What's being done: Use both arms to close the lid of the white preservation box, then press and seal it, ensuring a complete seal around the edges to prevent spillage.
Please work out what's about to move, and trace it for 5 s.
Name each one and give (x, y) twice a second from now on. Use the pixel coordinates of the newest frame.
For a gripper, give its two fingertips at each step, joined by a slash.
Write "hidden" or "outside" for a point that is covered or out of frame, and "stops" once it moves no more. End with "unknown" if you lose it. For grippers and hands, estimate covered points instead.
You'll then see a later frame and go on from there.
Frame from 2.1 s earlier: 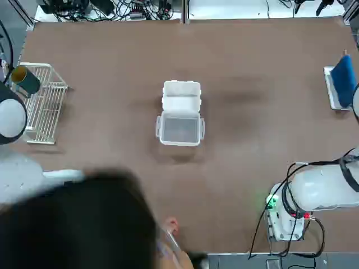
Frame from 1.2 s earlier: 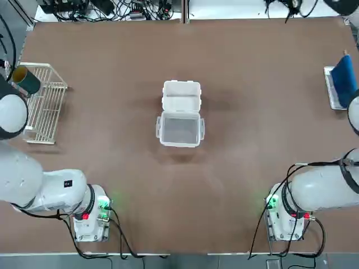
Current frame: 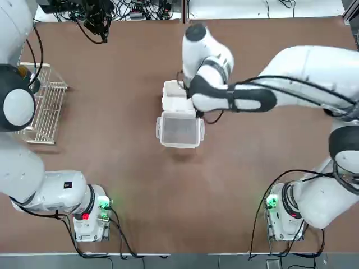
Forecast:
white plastic box with hinged lid: (181, 114) (181, 114) (181, 114) (181, 114) (181, 114) (181, 114) (181, 113) (180, 111) (180, 110) (180, 108) (180, 104)
right gripper: (188, 103)/(197, 118) (181, 132)/(186, 146) (180, 140)/(184, 151) (179, 147)/(181, 156) (179, 150)/(181, 156) (180, 146)/(182, 152) (179, 143)/(180, 149) (178, 138)/(179, 143) (178, 132)/(179, 137) (177, 124)/(178, 129) (177, 110)/(178, 115)

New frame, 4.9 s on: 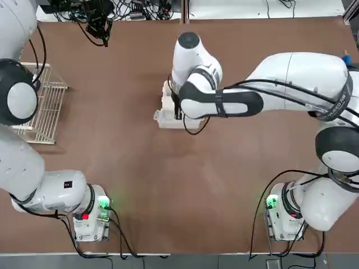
white plastic box with hinged lid: (179, 105) (181, 100) stops
left gripper: (105, 47)/(107, 47) (105, 46)/(107, 46) (105, 46)/(107, 46) (107, 48)/(108, 48) (111, 52)/(112, 52) (120, 57)/(121, 57) (139, 70)/(141, 70) (153, 83)/(154, 83) (155, 88)/(157, 87) (156, 91)/(158, 90) (157, 94)/(159, 93)
right gripper: (177, 115)/(178, 119) (179, 94)/(181, 97) (184, 77)/(187, 78) (186, 72)/(190, 73) (182, 81)/(186, 82) (179, 88)/(183, 89) (178, 90)/(182, 91) stops

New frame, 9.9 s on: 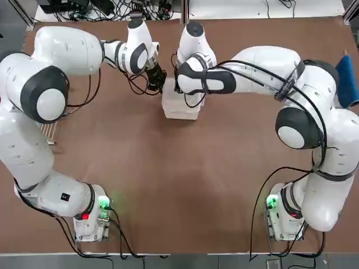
left gripper: (160, 94)/(162, 94) (160, 94)/(162, 94) (160, 94)/(162, 94) (158, 90)/(160, 89) (157, 84)/(159, 83) (158, 75)/(159, 74) (164, 73)/(166, 73) (176, 78)/(178, 77) (192, 83)/(194, 83) (194, 86)/(195, 86) (194, 86)/(195, 86)
right gripper: (178, 92)/(181, 93) (178, 92)/(181, 93) (178, 92)/(181, 93) (178, 92)/(181, 93) (179, 92)/(181, 93) (181, 92)/(183, 93) (192, 87)/(194, 88) (204, 89)/(206, 90) (208, 92)/(210, 93) (206, 95)/(208, 96) (204, 97)/(206, 97)

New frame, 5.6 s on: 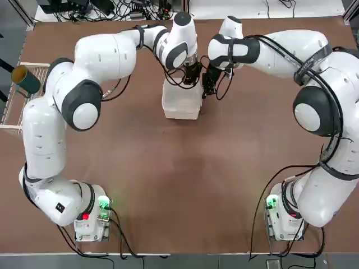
left gripper: (194, 86)/(195, 86) (194, 86)/(195, 86) (194, 86)/(195, 86) (193, 86)/(195, 85) (193, 85)/(194, 84) (190, 82)/(192, 81) (182, 76)/(183, 75) (170, 78)/(172, 77) (167, 87)/(168, 87) stops
right gripper: (203, 98)/(204, 99) (202, 99)/(204, 99) (202, 99)/(204, 99) (202, 99)/(204, 99) (201, 99)/(203, 99) (201, 97)/(204, 98) (205, 86)/(207, 87) (206, 67)/(208, 68) (202, 60)/(204, 61) (196, 63)/(198, 64) (189, 67)/(191, 68)

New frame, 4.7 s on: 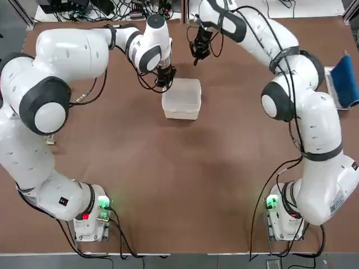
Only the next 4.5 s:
left gripper: (167, 89)/(169, 89) (167, 89)/(169, 89) (167, 89)/(169, 89) (167, 89)/(169, 89) (167, 89)/(169, 89) (167, 89)/(169, 89) (167, 89)/(169, 89) (167, 89)/(169, 89) (166, 85)/(168, 85) (164, 76)/(166, 76)
right gripper: (194, 64)/(196, 66) (186, 69)/(188, 70) (184, 73)/(185, 74) (183, 76)/(184, 77) (182, 78)/(184, 79) (182, 78)/(183, 79) (182, 79)/(183, 79) (181, 79)/(183, 79) (183, 74)/(185, 75) (189, 62)/(191, 63)

